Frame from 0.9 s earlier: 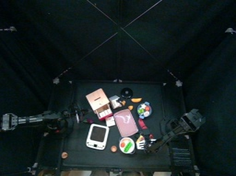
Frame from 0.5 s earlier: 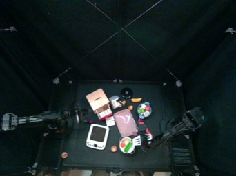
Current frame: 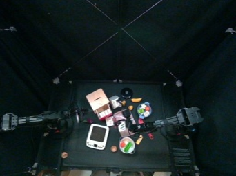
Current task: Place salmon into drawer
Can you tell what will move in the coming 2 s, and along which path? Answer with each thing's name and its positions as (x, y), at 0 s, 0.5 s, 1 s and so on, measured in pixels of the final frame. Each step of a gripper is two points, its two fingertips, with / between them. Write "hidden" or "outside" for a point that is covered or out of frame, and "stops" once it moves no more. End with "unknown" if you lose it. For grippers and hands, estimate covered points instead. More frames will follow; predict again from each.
pink toy salmon piece: (118, 119) (102, 108) (102, 107) (104, 109) (104, 109)
robot's right gripper: (118, 125)/(122, 124) (104, 114)/(107, 111) (103, 111)/(105, 106) stops

